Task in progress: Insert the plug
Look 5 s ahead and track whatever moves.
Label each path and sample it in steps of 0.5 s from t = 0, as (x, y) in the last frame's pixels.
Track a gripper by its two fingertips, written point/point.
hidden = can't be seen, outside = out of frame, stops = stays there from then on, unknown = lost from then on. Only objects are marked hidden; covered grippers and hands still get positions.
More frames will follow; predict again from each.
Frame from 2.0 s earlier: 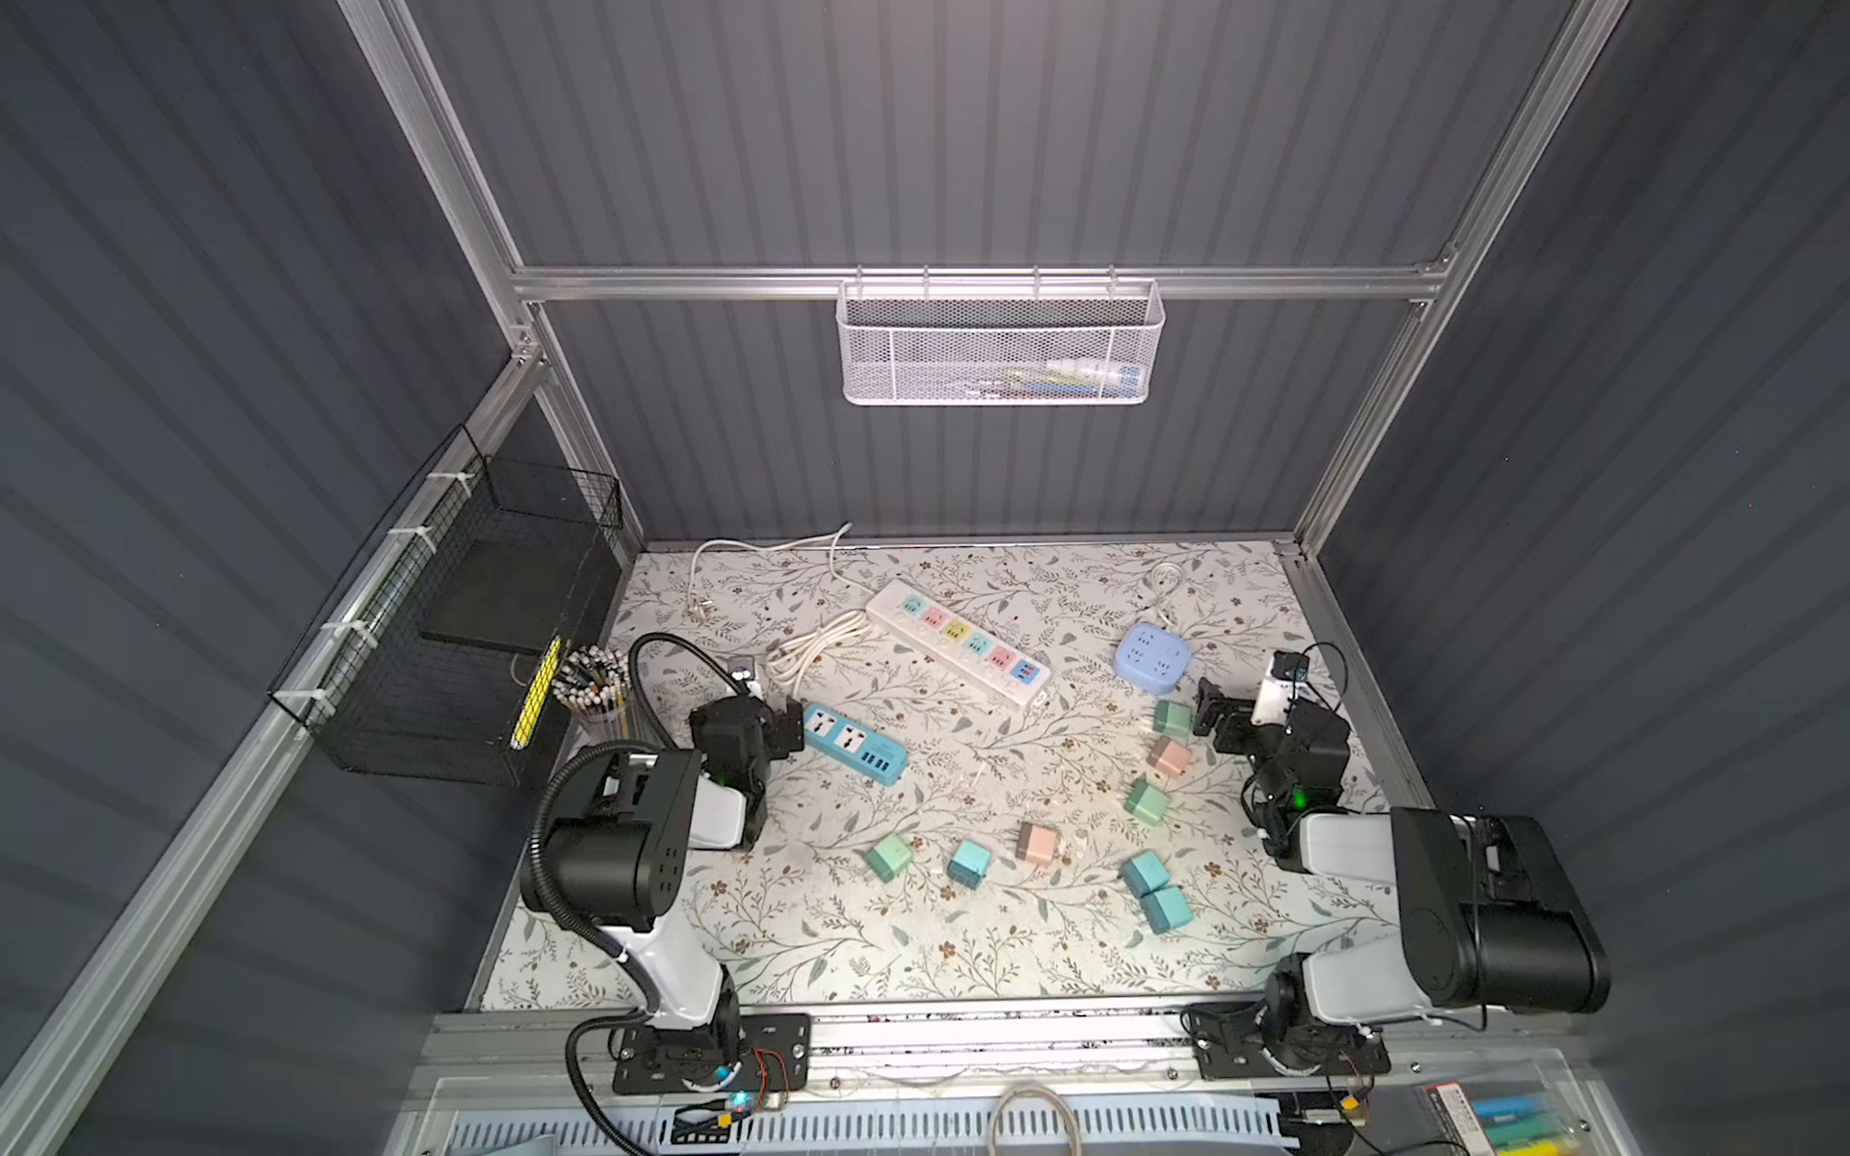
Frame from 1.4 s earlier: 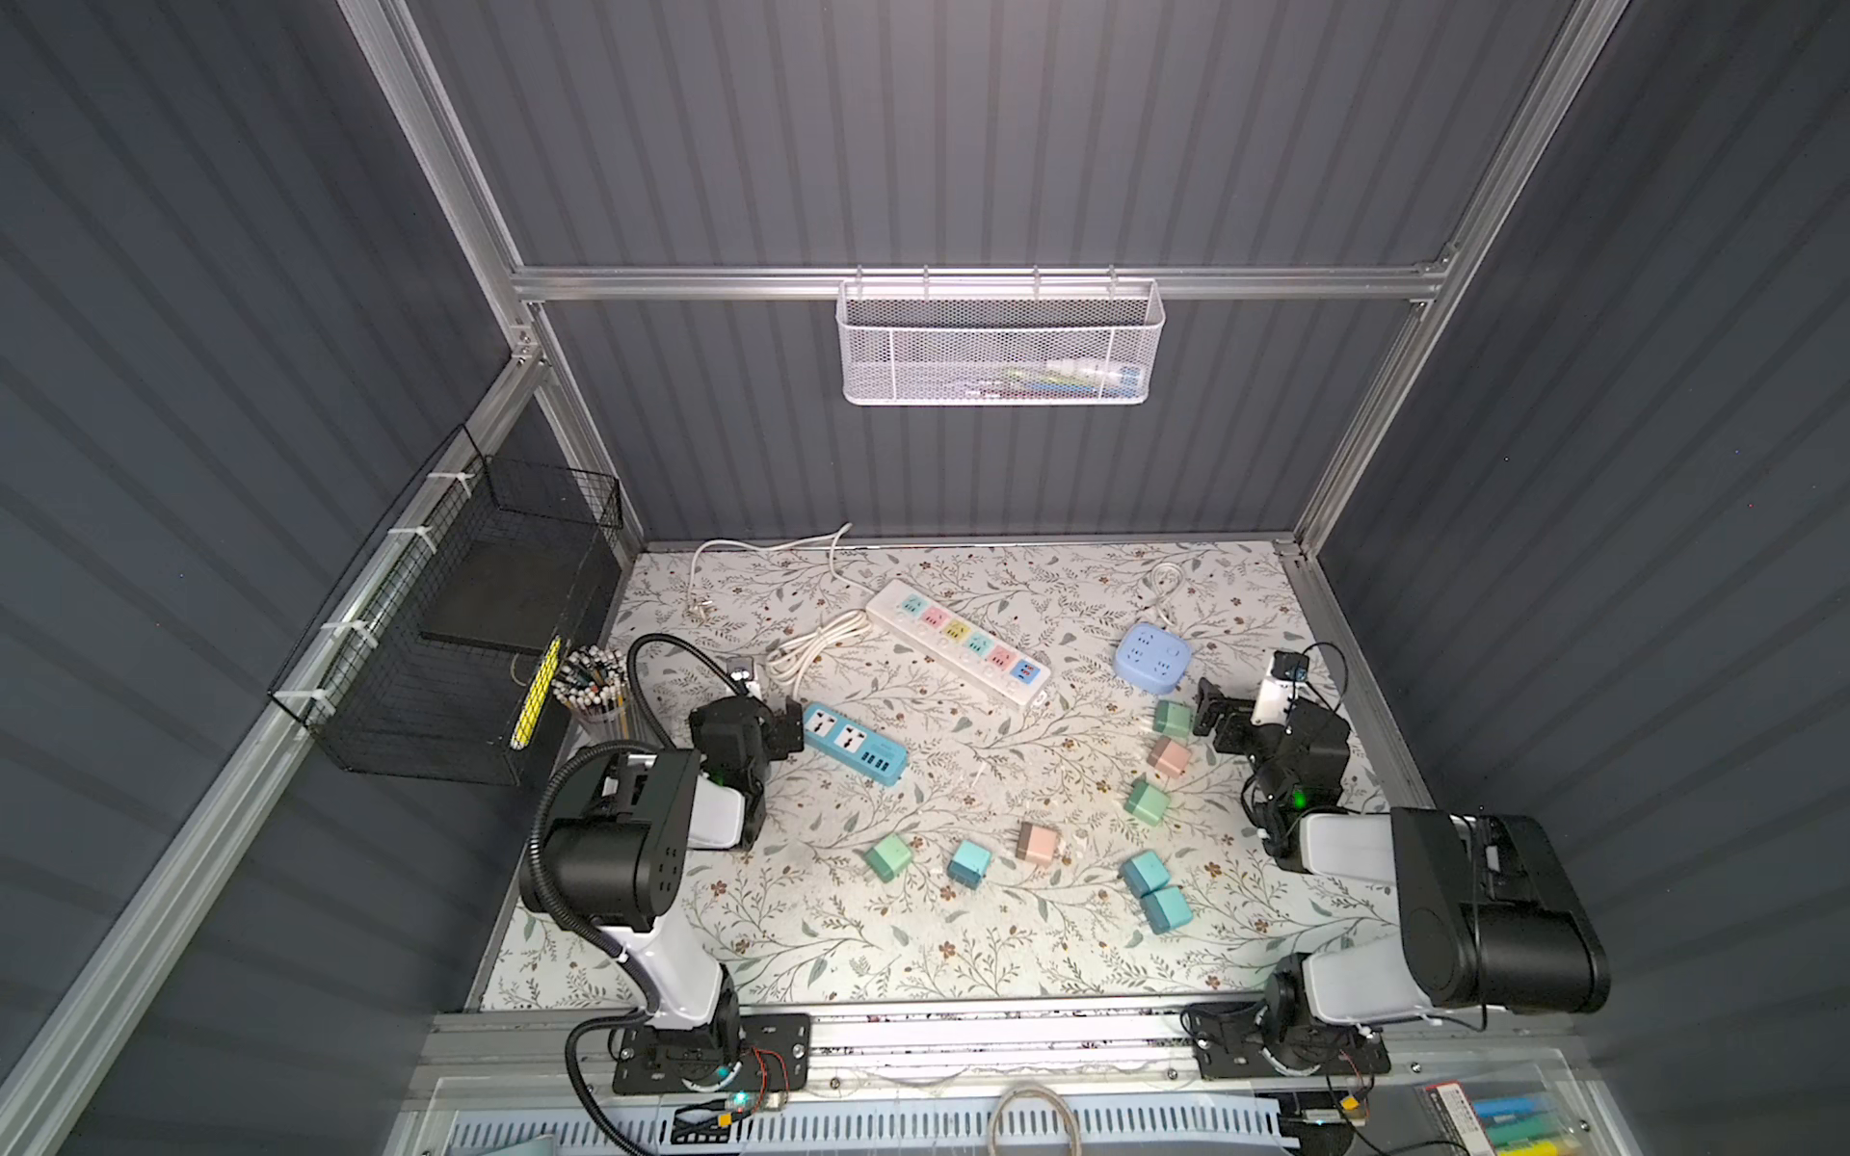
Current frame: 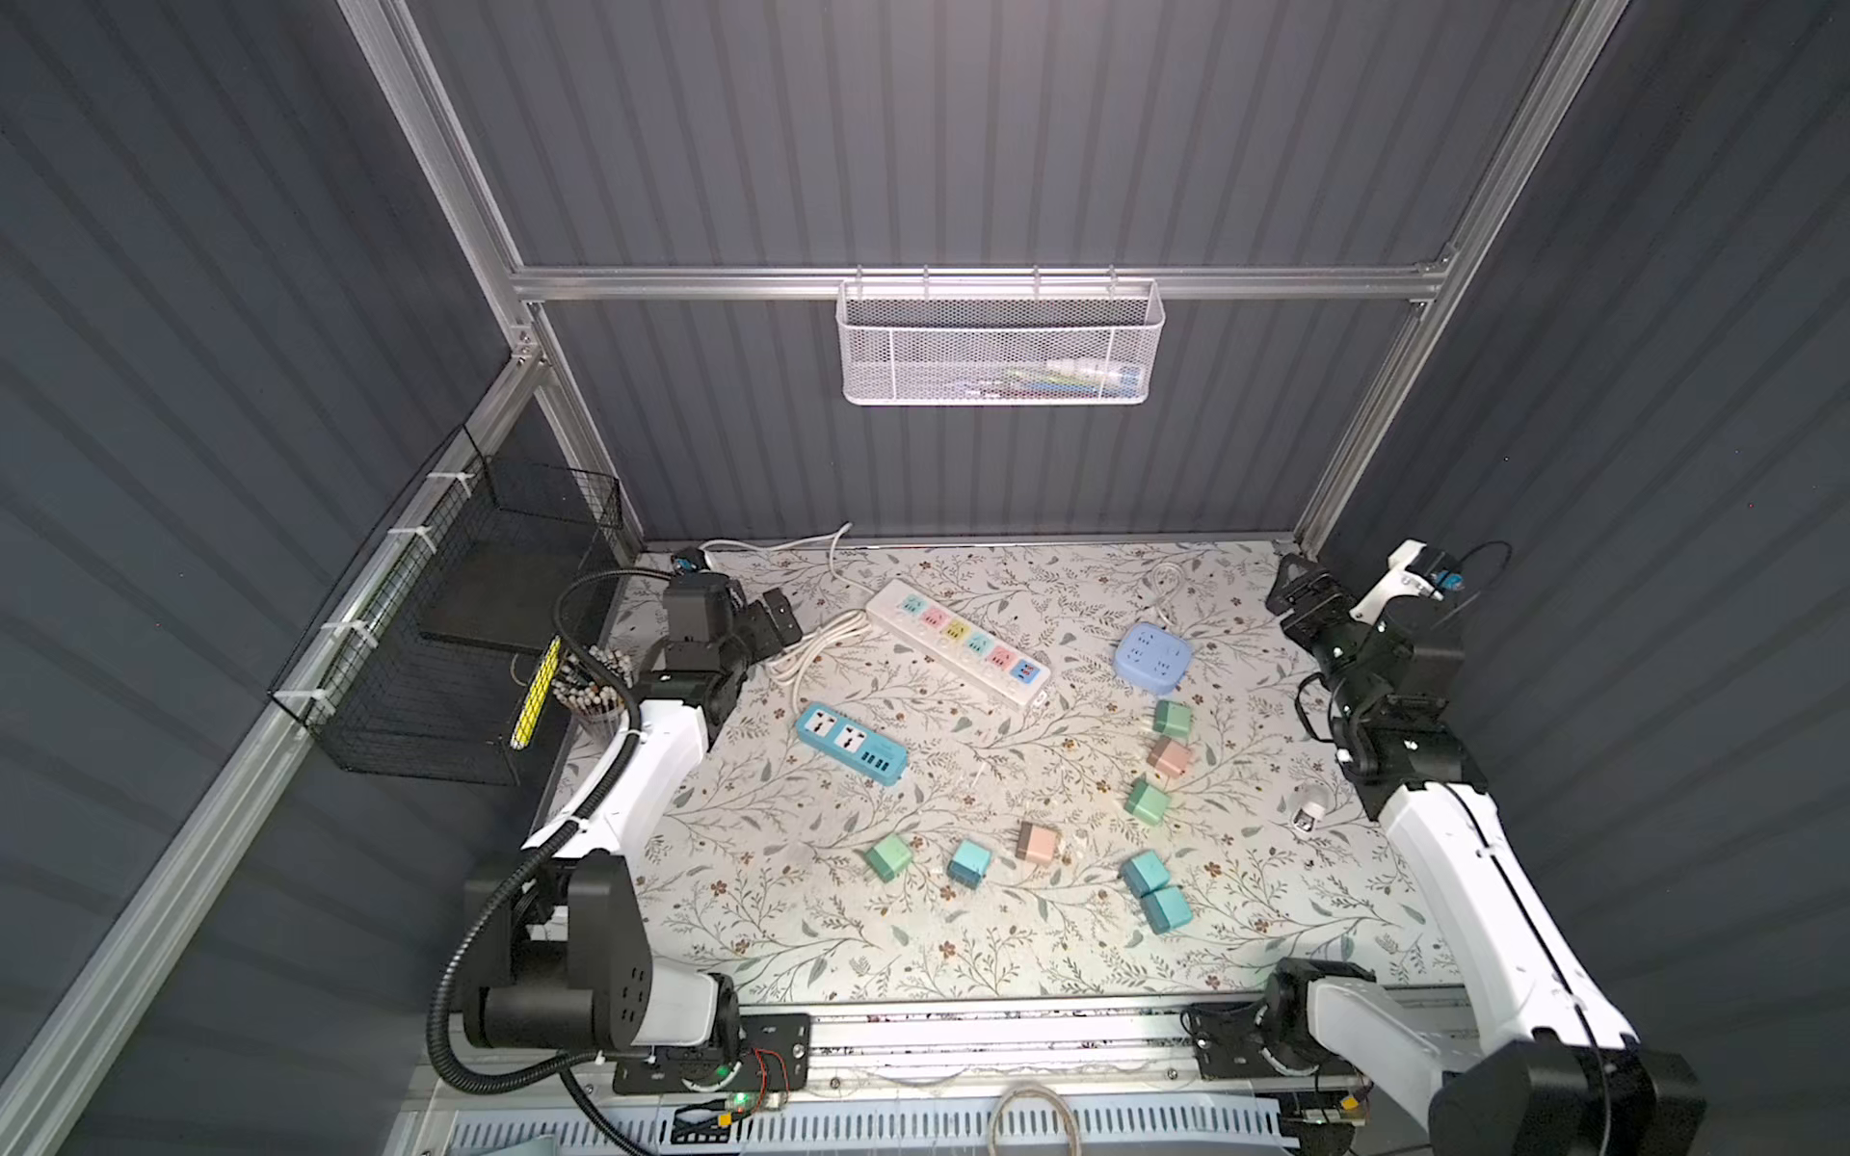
blue power strip: (853, 743) (853, 743) (853, 743) (853, 743) (856, 743) (869, 745) (900, 755) stops
robot's left gripper: (720, 627)/(786, 599) (745, 660)/(793, 623) (765, 673)/(810, 635) (759, 674)/(804, 635) (756, 685)/(803, 644) (747, 680)/(795, 640) (751, 714)/(796, 673) (793, 752)/(839, 726) (858, 802)/(907, 803) (878, 841)/(925, 857) (880, 856)/(918, 873)
robot's right gripper: (1284, 558)/(1329, 595) (1040, 628)/(1076, 626) (865, 761)/(905, 724) (858, 771)/(895, 732) (863, 768)/(890, 741) (886, 783)/(910, 759) (911, 794)/(943, 774) (915, 766)/(958, 745) (999, 712)/(1042, 709) stops

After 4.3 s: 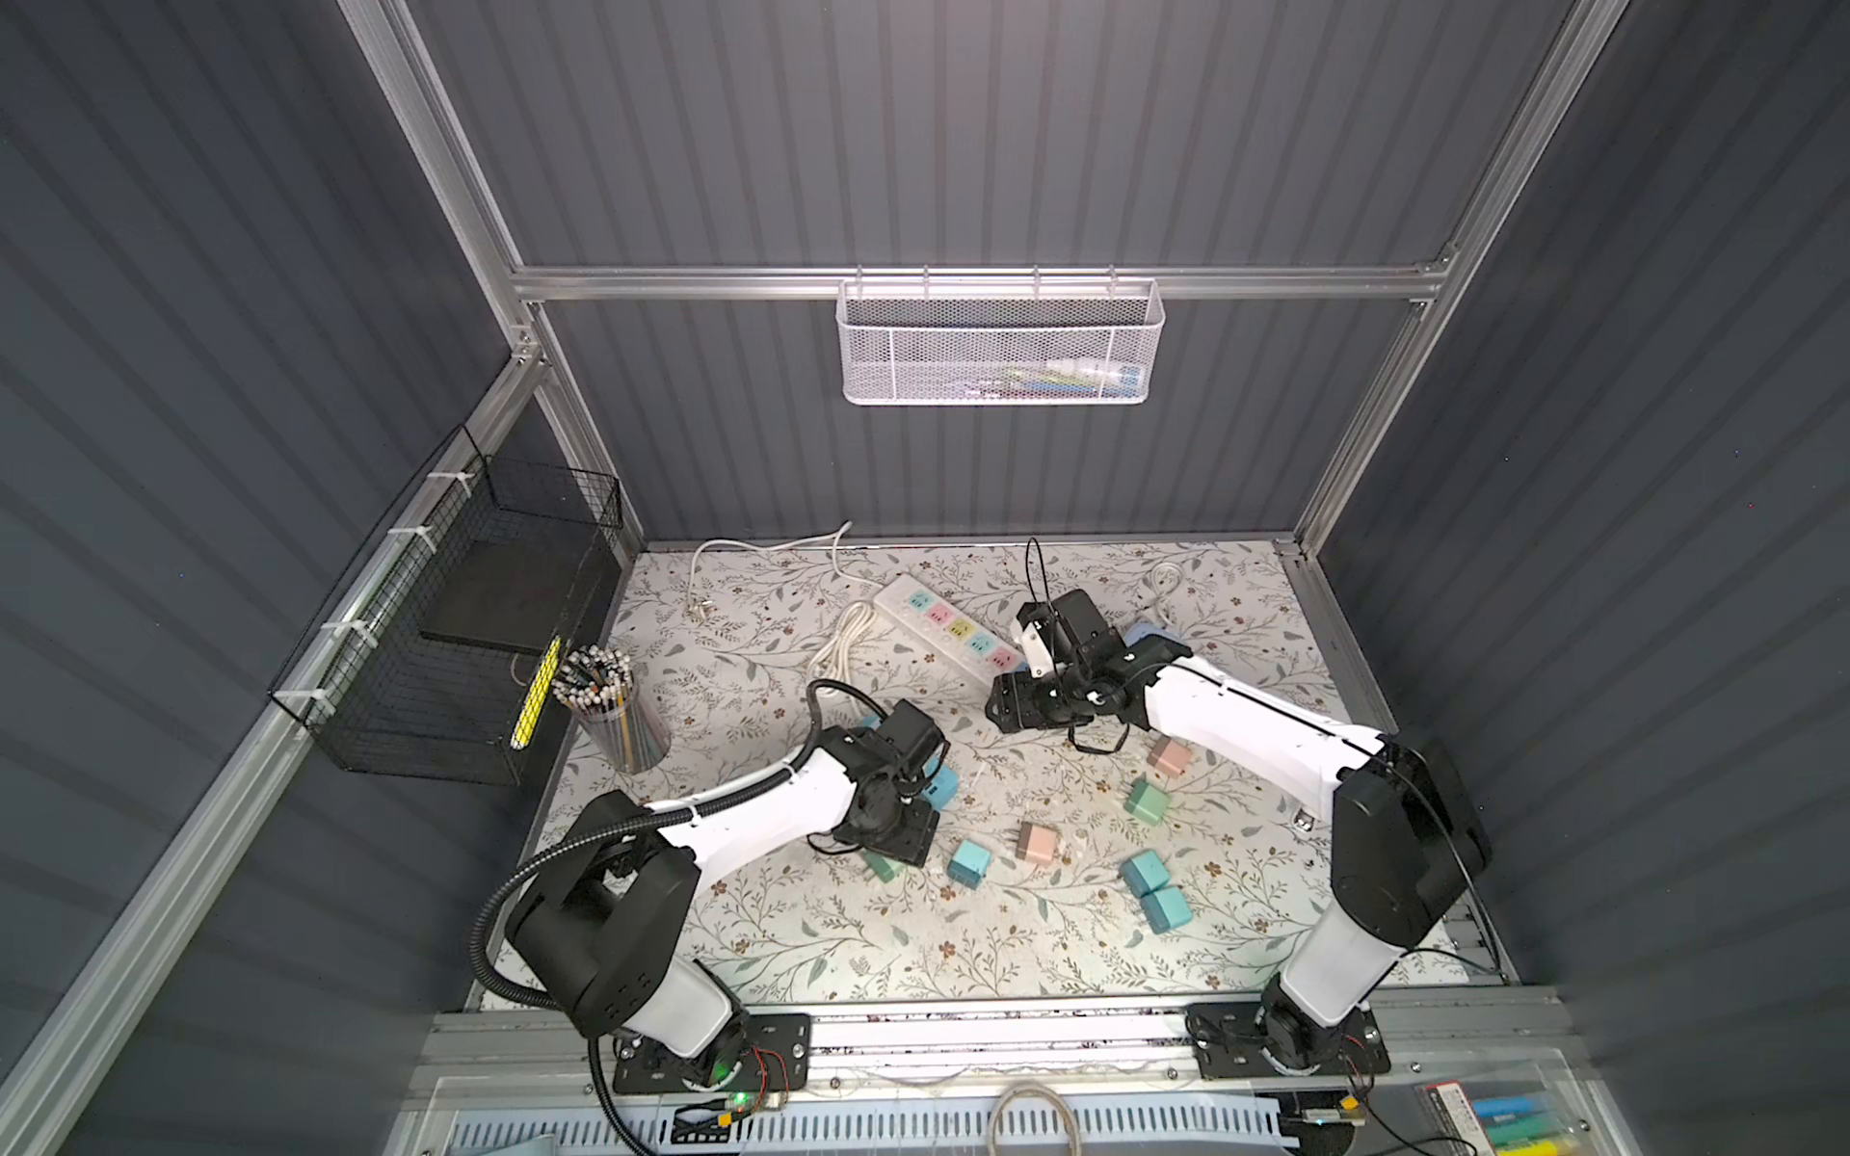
green plug cube: (887, 855) hidden hidden hidden (941, 731) (966, 714) (966, 714) (959, 714) (931, 714) hidden hidden
robot's left gripper: (873, 834)/(922, 849) (883, 852)/(922, 869) (874, 860)/(910, 874) (880, 836)/(909, 848) (924, 721)/(952, 739) (945, 701)/(973, 721) (945, 704)/(972, 725) (921, 690)/(970, 722) (757, 678)/(827, 666) stops
robot's right gripper: (986, 713)/(1030, 709) (991, 711)/(1034, 708) (994, 711)/(1035, 709) (995, 712)/(1033, 710) (982, 675)/(1005, 670) (963, 689)/(983, 683) (945, 711)/(964, 705) (947, 708)/(959, 702) (913, 716)/(927, 708) (882, 709)/(896, 700) (878, 707)/(893, 698)

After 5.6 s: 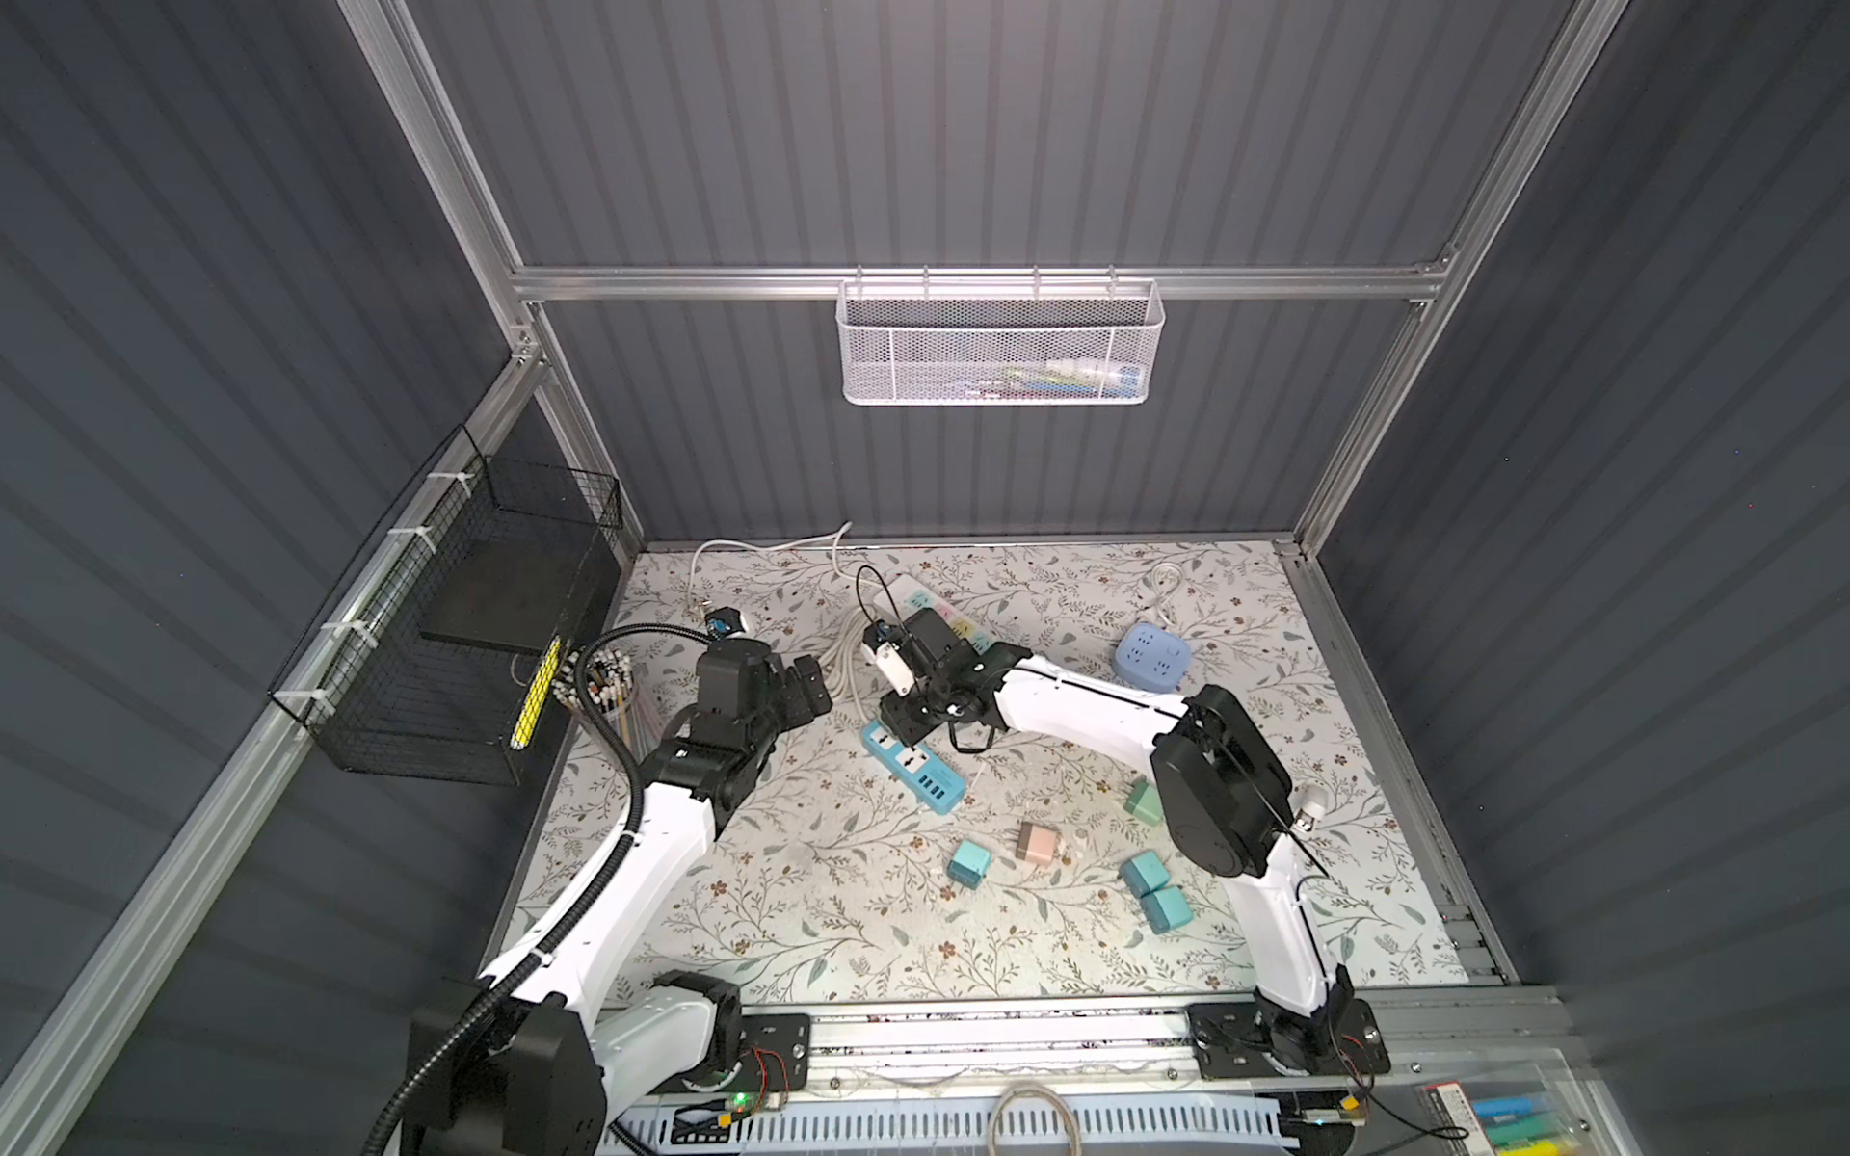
teal plug cube: (968, 861) (968, 861) (968, 861) (968, 861) (968, 861) (968, 861) (968, 861) hidden hidden hidden (974, 798)
robot's left gripper: (752, 689)/(815, 666) (752, 687)/(816, 664) (753, 687)/(816, 664) (753, 687)/(817, 665) (756, 672)/(826, 651) (768, 677)/(837, 658) (787, 688)/(849, 673) (898, 803)/(957, 824) (945, 854)/(996, 881) (960, 858)/(988, 872) (959, 787)/(989, 804)
robot's right gripper: (883, 721)/(897, 711) (884, 728)/(898, 716) (883, 730)/(897, 717) (883, 731)/(897, 718) (882, 741)/(907, 719) (897, 729)/(922, 710) (909, 719)/(937, 701) (1036, 698)/(1071, 694) (1053, 714)/(1089, 712) (1070, 737)/(1107, 733) (1070, 737)/(1104, 732)

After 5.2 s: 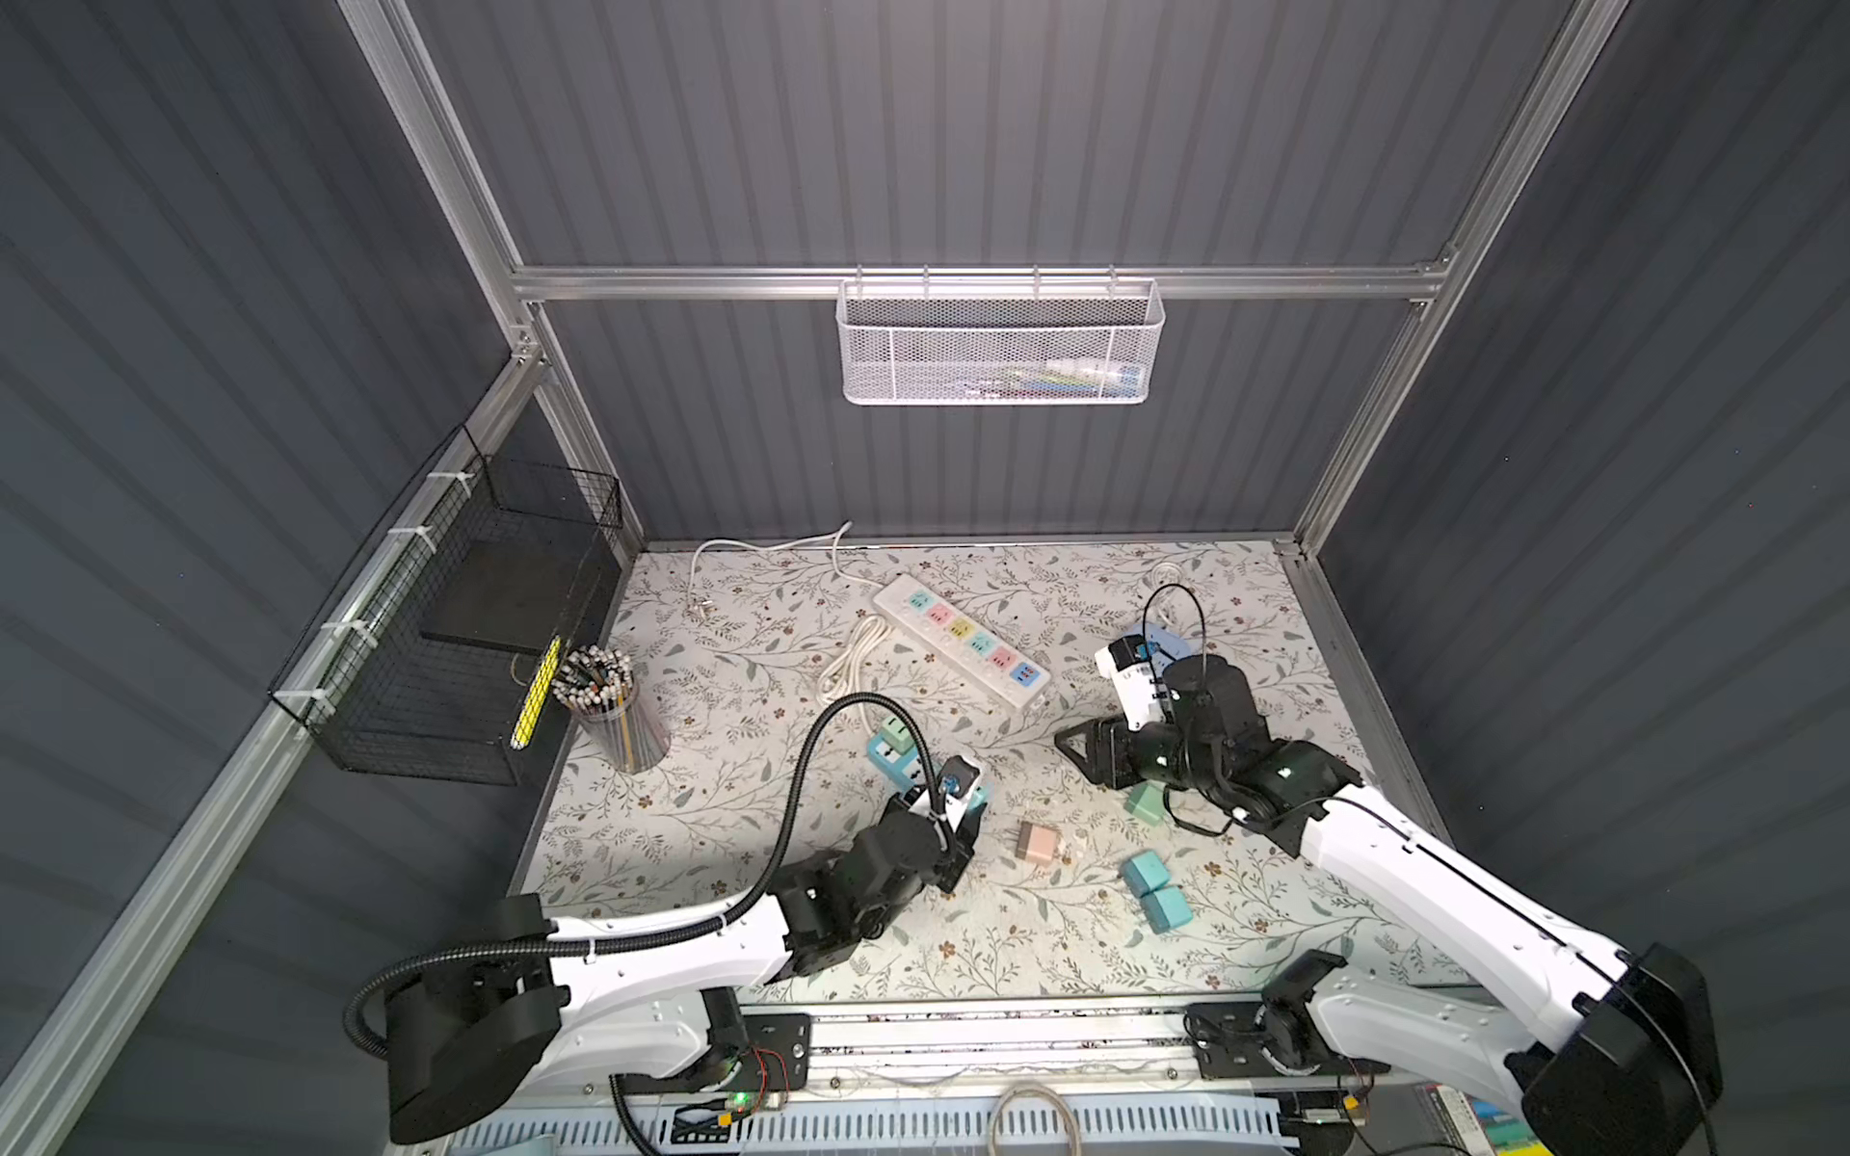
blue power strip: (919, 780) (919, 780) (919, 780) (919, 780) (919, 780) (919, 780) (919, 780) (919, 780) (914, 775) (896, 766) (885, 760)
green plug cube: (896, 734) (896, 734) (896, 734) (896, 734) (896, 734) (896, 734) (896, 734) (896, 733) (891, 729) (871, 719) (860, 714)
teal plug cube: (974, 798) (984, 793) (986, 792) (988, 778) (986, 749) (948, 737) hidden hidden hidden hidden hidden
robot's left gripper: (955, 783)/(983, 804) (974, 766)/(1001, 791) (973, 767)/(1000, 793) (885, 734)/(962, 763) (772, 772)/(856, 753) (747, 789)/(827, 761) (764, 787)/(844, 763) (763, 784)/(843, 761) (761, 783)/(840, 760) (728, 738)/(812, 707) (733, 714)/(822, 689)
robot's right gripper: (1057, 740)/(1086, 734) (995, 773)/(1018, 758) (975, 783)/(985, 776) (975, 757)/(987, 749) (978, 746)/(992, 737) (932, 747)/(945, 736) (920, 757)/(933, 745) (918, 760)/(931, 747) (914, 759)/(926, 746) (873, 745)/(888, 732) (886, 736)/(915, 713)

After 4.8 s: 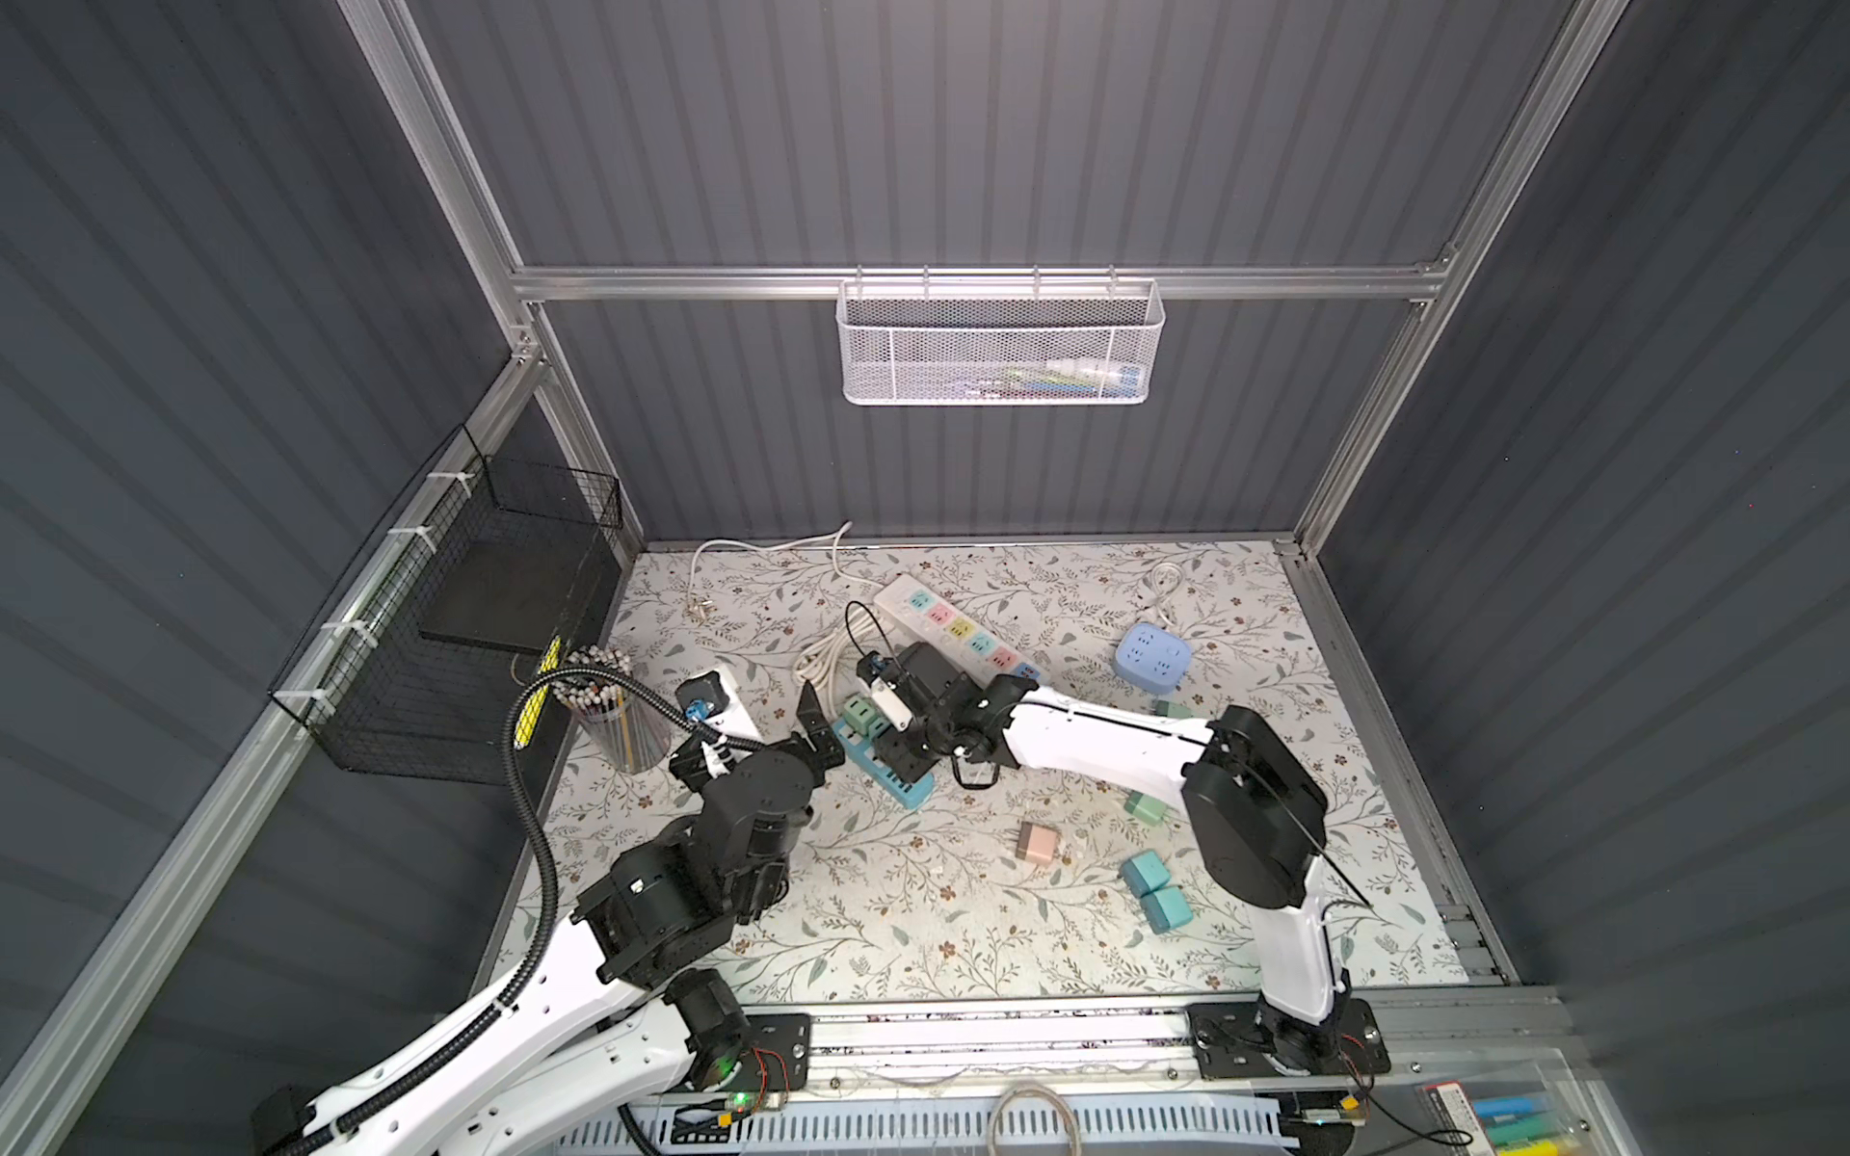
white power strip: (963, 639) (963, 639) (963, 639) (963, 639) (963, 639) (961, 637) (960, 671) (967, 713) stops
robot's left gripper: (723, 716)/(812, 688) (750, 710)/(838, 688) (762, 706)/(850, 686) (760, 705)/(848, 685) (792, 708)/(879, 699) (803, 702)/(889, 694) (793, 697)/(881, 690) (803, 712)/(887, 705) (824, 726)/(906, 725) (852, 730)/(932, 734) (857, 726)/(937, 732)
robot's right gripper: (877, 757)/(903, 734) (934, 740)/(947, 734) (917, 782)/(930, 781) (918, 743)/(960, 734) (994, 690)/(1046, 658) (987, 696)/(1031, 665) (985, 728)/(1028, 702) (960, 787)/(1016, 777) (969, 765)/(1039, 760) (1018, 810)/(1082, 806) (1025, 854)/(1088, 845)

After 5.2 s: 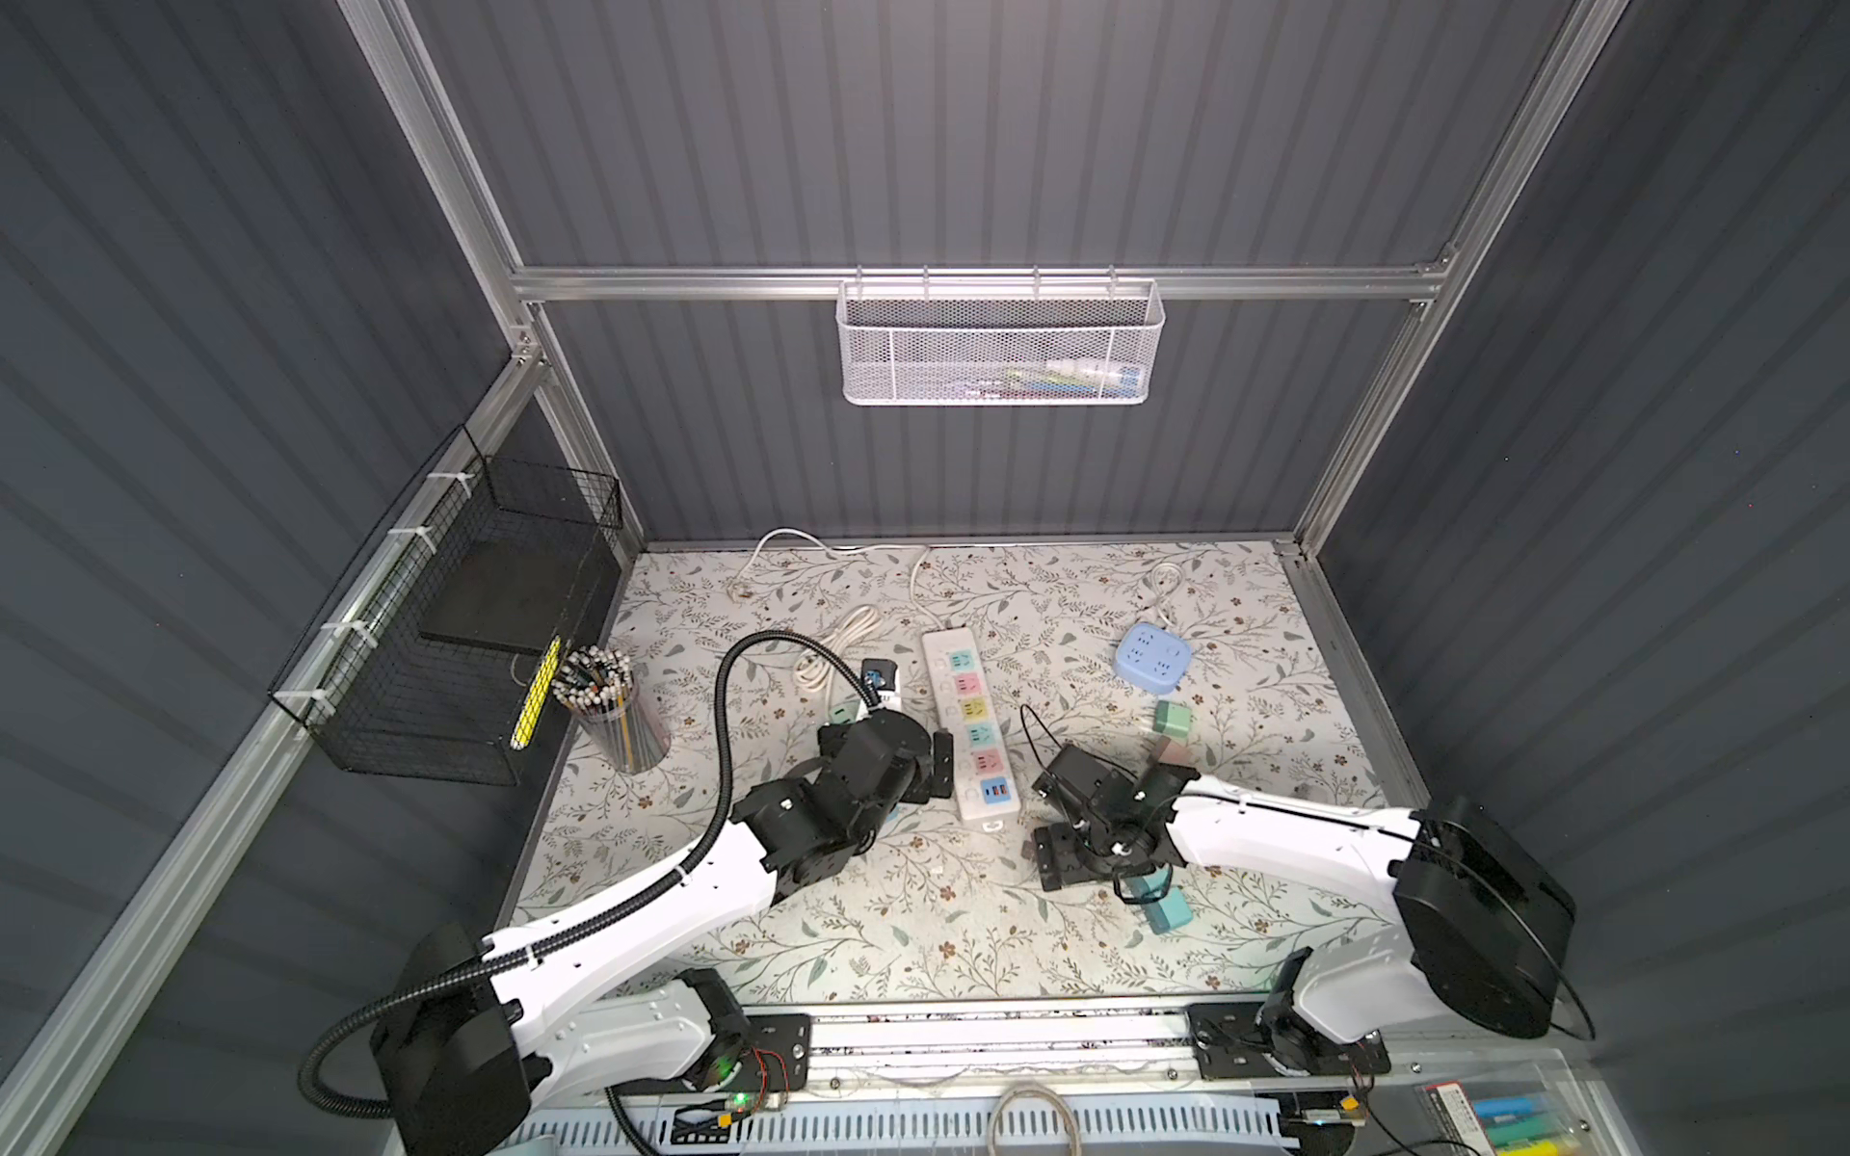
pink plug cube: hidden (1041, 841) hidden hidden hidden (1023, 786) (1013, 777) (1003, 769) (995, 749) (983, 720) hidden
robot's left gripper: (865, 727)/(945, 734) (948, 760)/(1009, 777) (1018, 810)/(1068, 836) (1025, 829)/(1064, 855) (1026, 834)/(1054, 852) (1011, 805)/(1040, 824) (988, 760)/(1016, 784) (981, 755)/(1010, 780) (968, 747)/(1019, 792) (814, 746)/(899, 750) (777, 762)/(864, 758)
robot's right gripper: (1041, 868)/(1105, 858) (1087, 784)/(1161, 782) (1132, 770)/(1171, 776) (1128, 772)/(1168, 779) (1125, 770)/(1165, 777) (1131, 749)/(1171, 756) (1040, 711)/(1074, 704) (989, 762)/(1014, 748) (983, 765)/(996, 757) (958, 702)/(975, 696) (948, 645)/(966, 641)

